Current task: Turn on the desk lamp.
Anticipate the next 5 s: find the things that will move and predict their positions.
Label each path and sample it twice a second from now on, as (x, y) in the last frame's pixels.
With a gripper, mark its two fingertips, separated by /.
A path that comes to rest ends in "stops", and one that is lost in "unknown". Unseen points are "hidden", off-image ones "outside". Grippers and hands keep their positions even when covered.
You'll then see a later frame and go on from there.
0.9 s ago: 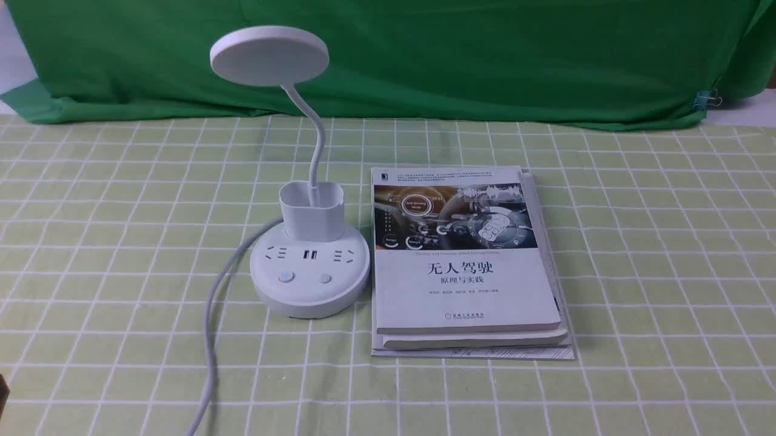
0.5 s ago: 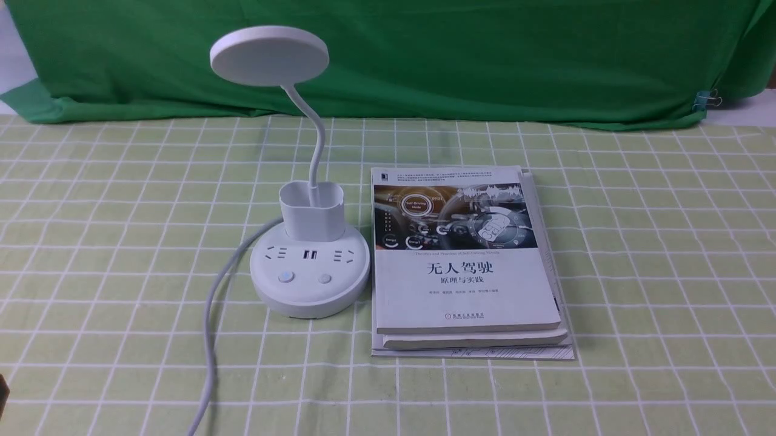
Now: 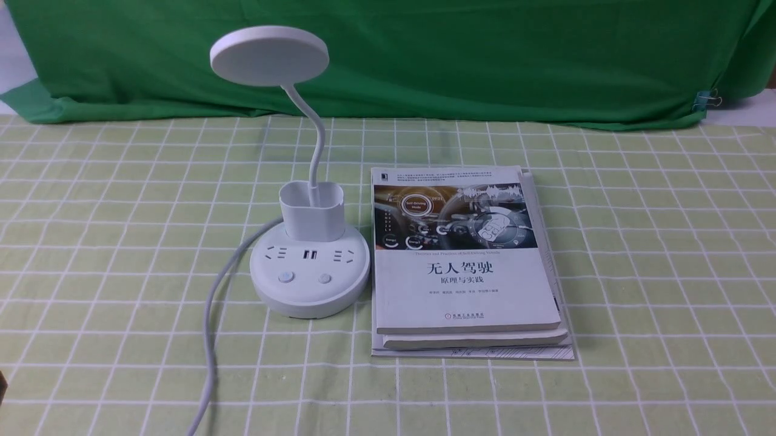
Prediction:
robot's left gripper: outside outside outside (65, 250)/(68, 249) (250, 295)/(252, 296) (316, 255)/(318, 256) (325, 270)/(326, 271) (327, 273)/(328, 274) (313, 264)/(314, 265) (201, 324)/(203, 325) (107, 289)/(110, 290)

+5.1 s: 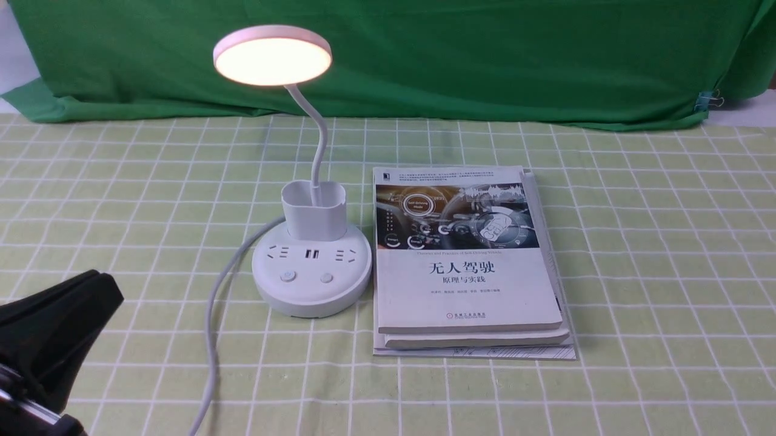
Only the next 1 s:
robot's left gripper: (106, 289)/(108, 290) (94, 285)/(97, 287) (14, 392)/(17, 393)

